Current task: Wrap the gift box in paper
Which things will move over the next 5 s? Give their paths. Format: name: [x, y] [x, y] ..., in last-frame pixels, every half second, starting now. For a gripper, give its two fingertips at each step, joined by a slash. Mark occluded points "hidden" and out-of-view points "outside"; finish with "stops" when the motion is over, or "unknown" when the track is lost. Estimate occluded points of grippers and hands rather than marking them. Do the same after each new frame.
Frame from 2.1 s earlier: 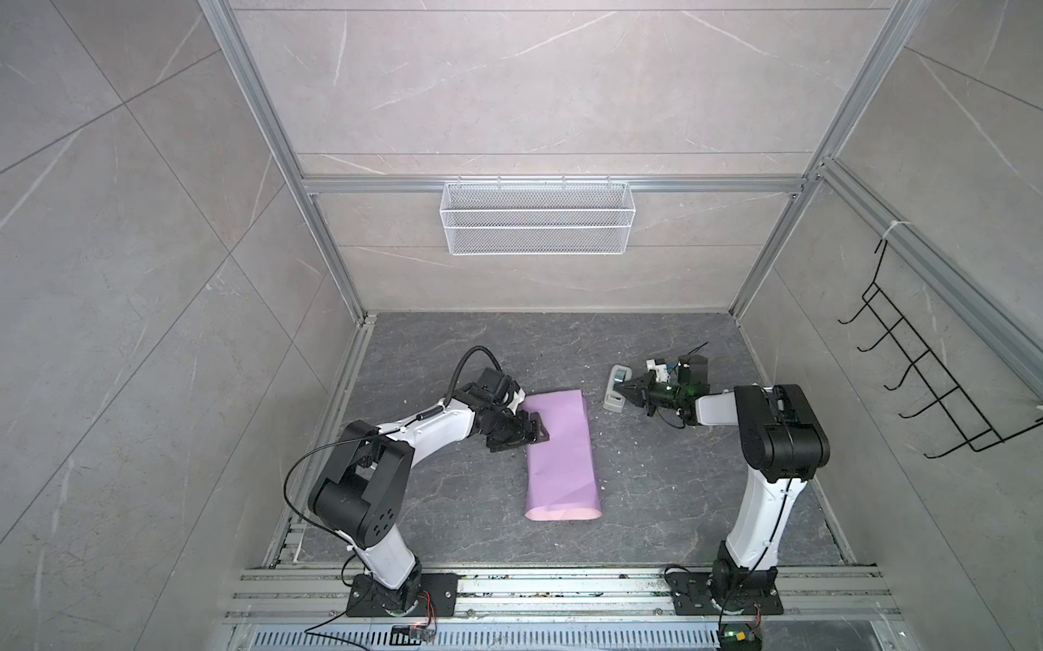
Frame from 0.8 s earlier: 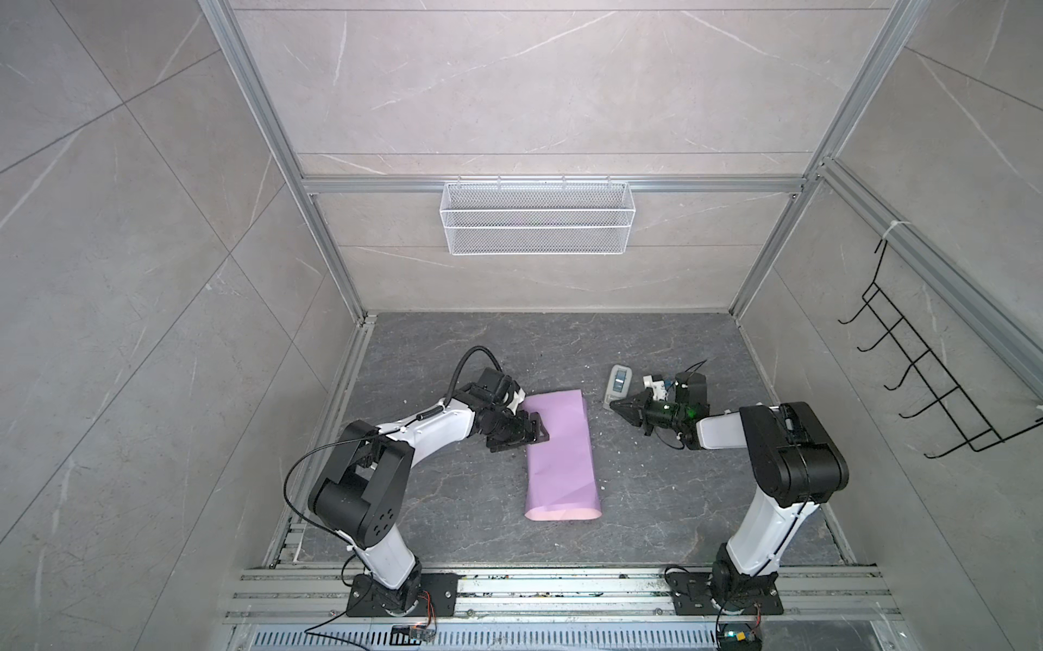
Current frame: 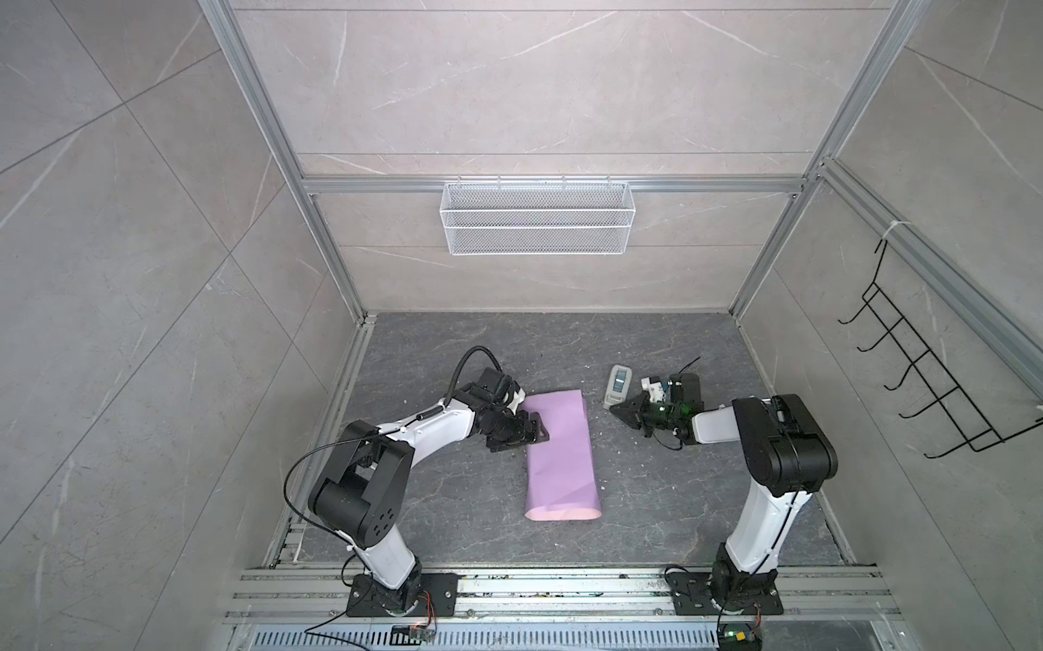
robot's right gripper: [610, 410]/[611, 410] [612, 411]/[613, 412] [622, 418]/[623, 418] [593, 415]/[594, 415] [581, 424]/[582, 425] [586, 427]/[587, 427] [586, 429]/[587, 429] [586, 428]/[589, 429] [591, 427]/[601, 432] [595, 419]/[612, 421] [573, 431]/[591, 430]

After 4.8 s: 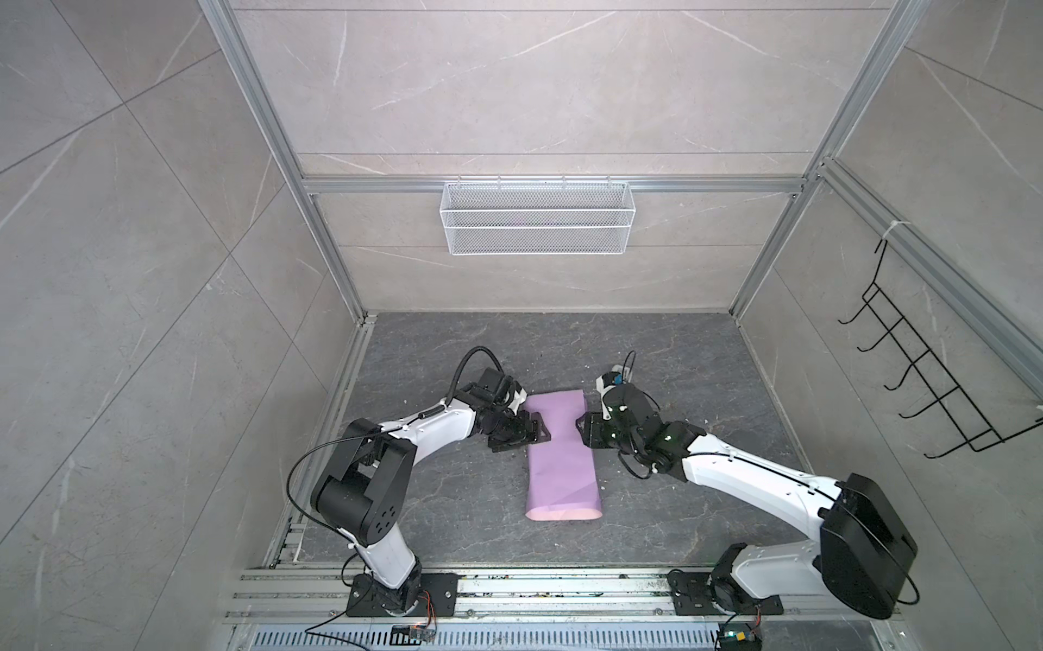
gift box in purple wrapping paper: [561, 454] [561, 454] [561, 454] [561, 454] [561, 454] [562, 454] [561, 454] [558, 434] stops
robot's left gripper: [524, 444]/[551, 439] [524, 444]/[551, 439] [524, 444]/[551, 439] [524, 444]/[551, 439] [524, 443]/[551, 438] [519, 433]/[550, 427] [529, 451]/[551, 443] [532, 427]/[553, 417] [514, 437]/[540, 430] [520, 461]/[543, 461] [518, 460]/[540, 460]
robot's right gripper: [577, 423]/[594, 423] [571, 431]/[588, 430] [574, 430]/[591, 430] [569, 430]/[586, 433] [569, 426]/[590, 434] [583, 426]/[606, 431] [571, 445]/[590, 450] [565, 419]/[583, 426] [574, 426]/[599, 428] [569, 459]/[592, 455] [575, 459]/[597, 454]

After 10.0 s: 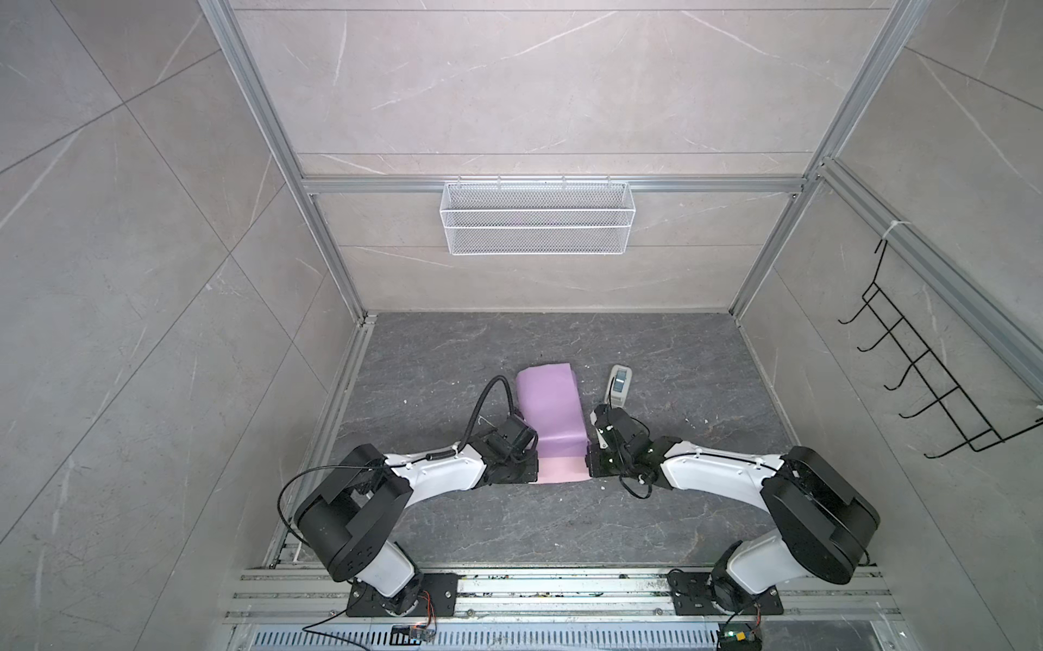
robot's left gripper: [530, 468]/[531, 468] [531, 467]/[532, 467] [532, 467]/[532, 467] [527, 466]/[537, 465] [513, 440]/[540, 445] [534, 401]/[560, 434] [553, 405]/[564, 441] stops
robot's right gripper: [586, 460]/[592, 459] [585, 466]/[594, 465] [588, 466]/[590, 466] [585, 468]/[596, 466] [588, 465]/[606, 460] [601, 441]/[623, 441] [602, 445]/[625, 446] [599, 449]/[621, 450] [591, 443]/[610, 445] [583, 442]/[601, 443] [583, 447]/[599, 449]

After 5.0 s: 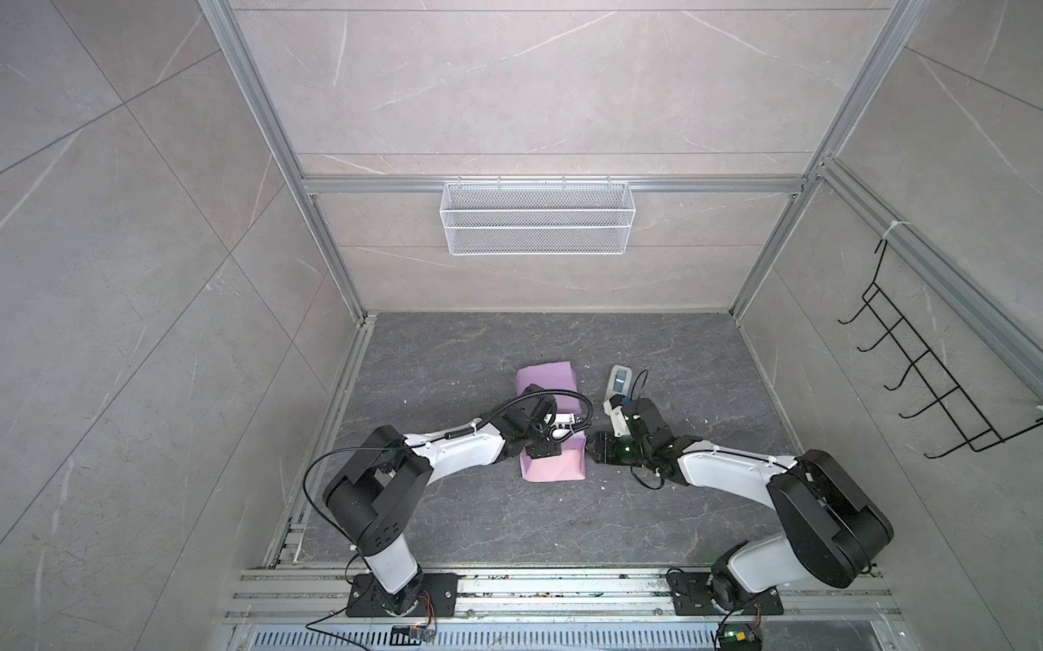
robot's right gripper: [583, 447]/[599, 448] [579, 447]/[593, 448] [572, 447]/[580, 448] [570, 447]/[576, 448] [567, 449]/[573, 450] [564, 450]/[569, 450] stops

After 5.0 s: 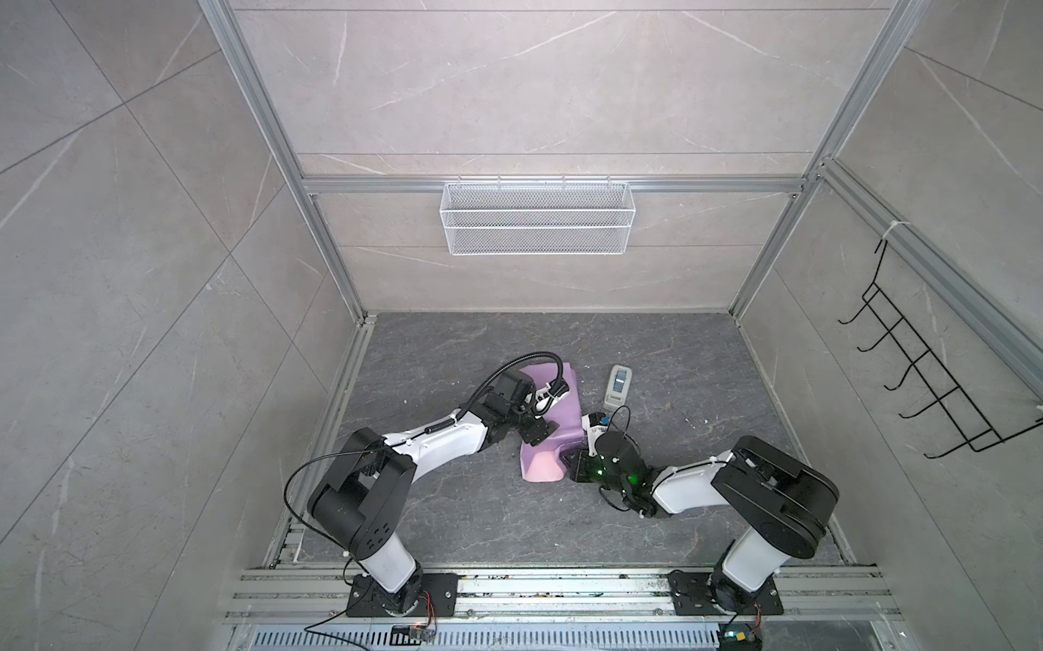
robot's right gripper: [560, 455]/[565, 455] [555, 450]/[559, 450] [553, 451]/[557, 451] [558, 451]/[563, 451] [571, 451]/[576, 451] [566, 455]/[570, 455] [566, 454]/[569, 454] [564, 456]/[567, 456] [556, 466]/[559, 466] [550, 477]/[552, 477] [566, 458]/[568, 458]

